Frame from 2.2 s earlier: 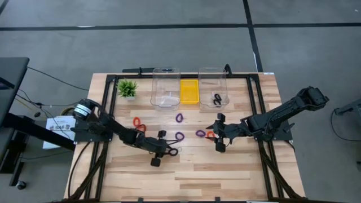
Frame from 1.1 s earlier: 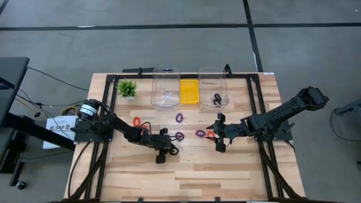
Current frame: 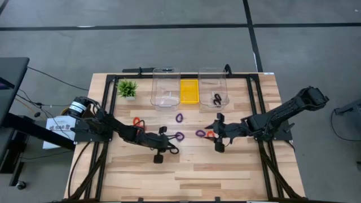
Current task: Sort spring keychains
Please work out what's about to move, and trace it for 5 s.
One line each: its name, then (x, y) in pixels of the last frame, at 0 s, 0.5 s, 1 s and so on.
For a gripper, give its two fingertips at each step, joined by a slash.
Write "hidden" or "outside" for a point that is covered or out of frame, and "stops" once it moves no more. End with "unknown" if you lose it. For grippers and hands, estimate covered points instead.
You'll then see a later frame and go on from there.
black spring keychain: (174, 151) (178, 143) (182, 136) (189, 127) (185, 143) (186, 144) (186, 141) (186, 140) (186, 141) (185, 143) (190, 139)
robot's left gripper: (175, 147)/(175, 148) (178, 140)/(178, 140) (181, 136)/(181, 137) (188, 125)/(188, 126) (186, 139)/(185, 140) (186, 140)/(186, 141) (186, 137)/(186, 138) (186, 137)/(186, 138) (186, 137)/(186, 138) (186, 136)/(186, 139) (185, 131)/(185, 138)
robot's right gripper: (204, 137)/(205, 129) (200, 135)/(201, 127) (194, 135)/(195, 127) (190, 132)/(191, 124) (191, 140)/(190, 132) (192, 144)/(191, 136) (192, 147)/(190, 138) (191, 144)/(190, 138) (189, 140)/(189, 140) (189, 142)/(189, 142) (192, 136)/(192, 136)

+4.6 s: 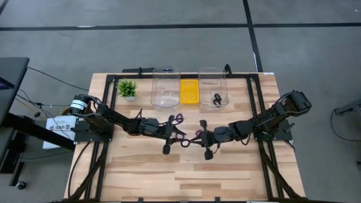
black spring keychain: (185, 143) (194, 133) (211, 103) (214, 94) (211, 92) (207, 90) stops
robot's left gripper: (186, 136)/(186, 140) (185, 129)/(184, 136) (184, 127)/(184, 133) (184, 127)/(184, 133) (184, 128)/(184, 134) (180, 129)/(180, 135) (169, 125)/(170, 130) (146, 128)/(148, 133) (142, 128)/(145, 132) (142, 129)/(144, 132) (146, 132)/(146, 132)
robot's right gripper: (190, 141)/(190, 141) (193, 131)/(193, 131) (215, 102)/(215, 102) (220, 89)/(220, 89) (215, 93)/(219, 89) (205, 111)/(208, 106) (208, 136)/(209, 131) (207, 138)/(208, 134) stops

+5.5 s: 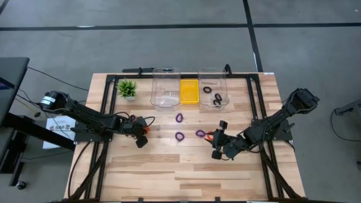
red spring keychain: (145, 129) (148, 130) (162, 119) (161, 94) (161, 85) (164, 88) (168, 92) (172, 98) stops
robot's left gripper: (146, 131)/(147, 132) (149, 131)/(149, 132) (166, 124)/(166, 125) (160, 89)/(161, 91) (161, 85)/(163, 88) (165, 90)/(167, 93) (166, 92)/(169, 95) (168, 95)/(170, 99) (154, 113)/(155, 118) (141, 115)/(144, 118) (138, 119)/(140, 121)

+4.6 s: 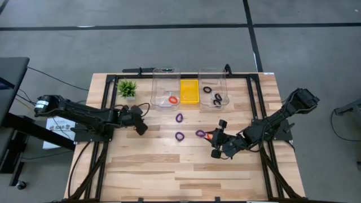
red spring keychain: hidden hidden hidden hidden (155, 118) (159, 85) (168, 87) (167, 94) (167, 101) stops
robot's left gripper: (141, 117)/(144, 119) (138, 120)/(140, 122) (135, 124)/(137, 126) (142, 132)/(143, 132) (162, 120)/(163, 121) (161, 88)/(162, 88) (168, 90)/(169, 91) (167, 90)/(170, 94) (167, 92)/(170, 96) (175, 118)/(176, 123) (175, 129)/(174, 134)
robot's right gripper: (204, 137)/(205, 133) (204, 137)/(205, 133) (204, 138)/(205, 133) (204, 138)/(205, 133) (204, 137)/(205, 133) (203, 138)/(204, 133) (203, 138)/(204, 133) (206, 137)/(207, 133) (210, 138)/(212, 134) (212, 138)/(213, 134) (212, 140)/(213, 136)

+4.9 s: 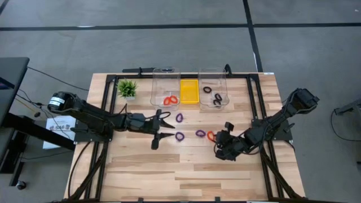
robot's right gripper: (212, 140)/(213, 136) (212, 140)/(213, 136) (209, 141)/(210, 137) (209, 142)/(210, 138) (208, 134)/(209, 130) (216, 127)/(218, 123) (218, 129)/(220, 125) (216, 130)/(218, 126) (215, 132)/(216, 128) (213, 140)/(214, 136) (211, 138)/(212, 134)

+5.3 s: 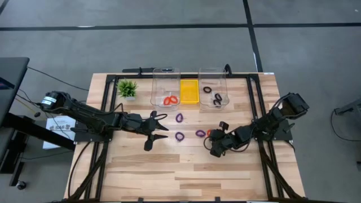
red spring keychain: (210, 134) (213, 135) (203, 133) (194, 134) (187, 141) (180, 145) (180, 147) (180, 143) (180, 141) (179, 134) (178, 126)
robot's left gripper: (168, 131)/(168, 136) (168, 131)/(168, 136) (171, 131)/(170, 137) (179, 131)/(178, 136) (180, 132)/(179, 138) (183, 134)/(182, 139) (181, 141)/(178, 146) (181, 142)/(178, 147) (182, 139)/(180, 144) (182, 139)/(182, 139) (181, 132)/(181, 132)
robot's right gripper: (211, 139)/(212, 135) (213, 139)/(213, 138) (201, 136)/(201, 135) (195, 137)/(195, 137) (189, 144)/(189, 144) (181, 149)/(181, 149) (183, 149)/(183, 148) (183, 146)/(183, 146) (183, 145)/(183, 144) (182, 142)/(182, 141) (186, 139)/(185, 132)

